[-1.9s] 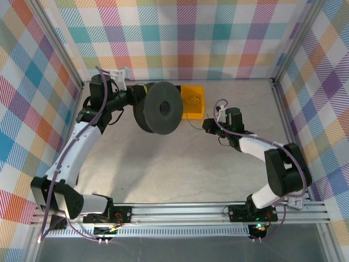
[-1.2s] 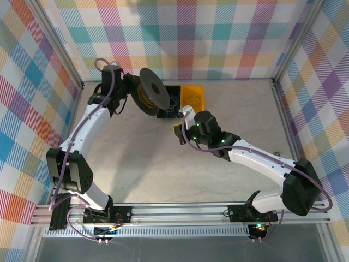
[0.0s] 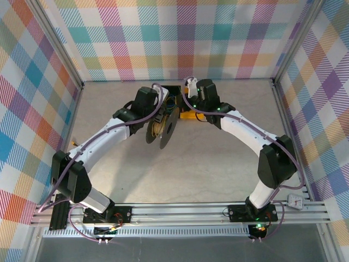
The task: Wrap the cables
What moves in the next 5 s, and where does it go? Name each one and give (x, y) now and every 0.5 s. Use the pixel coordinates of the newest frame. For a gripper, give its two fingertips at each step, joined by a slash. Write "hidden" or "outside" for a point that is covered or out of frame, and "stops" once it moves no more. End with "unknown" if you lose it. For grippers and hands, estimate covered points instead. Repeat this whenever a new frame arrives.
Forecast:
dark grey spool: (162, 126) (159, 124) (160, 127) (161, 125) (154, 116) (152, 114) (152, 111) (151, 110) (151, 110) (154, 116) (157, 122)
thin green cable: (168, 112) (164, 123) (158, 133) (156, 138) (155, 132) (157, 128) (155, 123) (154, 121) (154, 120) (156, 119) (159, 120)
robot's left gripper: (162, 104)/(163, 105) (169, 105)/(170, 107) (171, 110)/(172, 111) (171, 114)/(172, 115) (150, 88)/(152, 88) (145, 92)/(146, 92) (144, 90)/(146, 90) (143, 89)/(145, 89) (143, 88)/(145, 88) (147, 94)/(148, 95) (156, 105)/(158, 105)
robot's right gripper: (178, 95)/(179, 95) (183, 101)/(183, 101) (192, 96)/(193, 96) (195, 94)/(201, 94) (192, 115)/(205, 112) (163, 135)/(174, 132) (154, 142)/(165, 142) (154, 143)/(157, 144) (155, 147)/(155, 147) (151, 134)/(151, 134) (168, 109)/(168, 109)

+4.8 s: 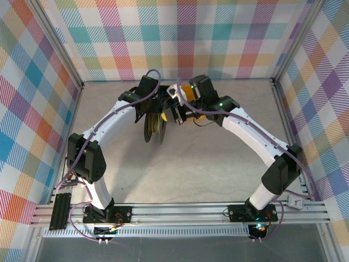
dark grey spool: (155, 121) (158, 123) (161, 125) (162, 124) (164, 124) (167, 126) (169, 129) (172, 135) (170, 135) (167, 132) (166, 133)
thin green cable: (158, 118) (160, 122) (163, 125) (164, 125) (165, 125) (167, 128) (164, 140) (165, 142) (164, 142) (166, 137) (168, 138)
robot's left gripper: (152, 101)/(153, 101) (159, 109)/(160, 110) (167, 110)/(168, 111) (172, 108)/(173, 109) (175, 110)/(175, 111) (177, 111)/(178, 112) (178, 112)/(179, 113) (179, 115)/(180, 116) (172, 111)/(173, 112) (162, 110)/(163, 110) (163, 111)/(164, 112)
robot's right gripper: (162, 114)/(162, 114) (177, 107)/(177, 107) (181, 107)/(181, 107) (183, 110)/(183, 110) (184, 111)/(184, 111) (185, 108)/(189, 108) (206, 92)/(218, 89) (197, 136)/(202, 123) (196, 129)/(204, 114) (180, 127)/(192, 119) (177, 139)/(189, 130)

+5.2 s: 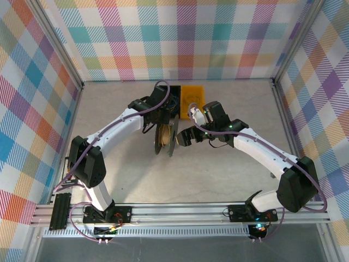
dark grey spool: (166, 135) (167, 145) (172, 145) (177, 146) (177, 147) (179, 149) (182, 152) (184, 150) (186, 148) (185, 148) (182, 148)
thin green cable: (168, 140) (166, 151) (166, 151) (167, 151) (166, 150) (170, 147) (174, 148) (176, 145) (180, 142) stops
robot's left gripper: (163, 113)/(165, 114) (166, 121)/(167, 122) (172, 126)/(173, 127) (180, 120)/(180, 121) (182, 120)/(182, 121) (178, 107)/(181, 113) (173, 100)/(177, 106) (172, 106)/(175, 110) (136, 100)/(155, 106) (127, 117)/(147, 118) (128, 122)/(147, 123)
robot's right gripper: (177, 137)/(191, 130) (186, 138)/(199, 127) (189, 146)/(195, 129) (186, 144)/(188, 134) (184, 140)/(185, 138) (186, 142)/(186, 142) (188, 144)/(188, 144) (189, 145)/(189, 144) (191, 138)/(191, 137) (189, 136)/(189, 137) (187, 138)/(189, 139)

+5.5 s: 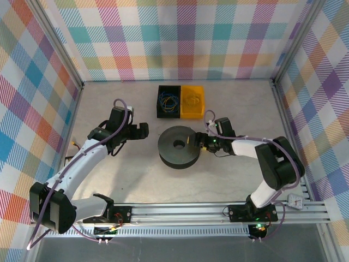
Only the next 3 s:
robot's left gripper: (125, 126)/(145, 126) (124, 131)/(144, 132) (112, 124)/(133, 124) (96, 132)/(116, 127) (99, 133)/(118, 129) (107, 131)/(126, 128) (107, 129)/(126, 127)
robot's right gripper: (188, 140)/(200, 144) (206, 133)/(222, 132) (224, 120)/(246, 113) (233, 129)/(253, 128) (231, 128)/(250, 128) stops

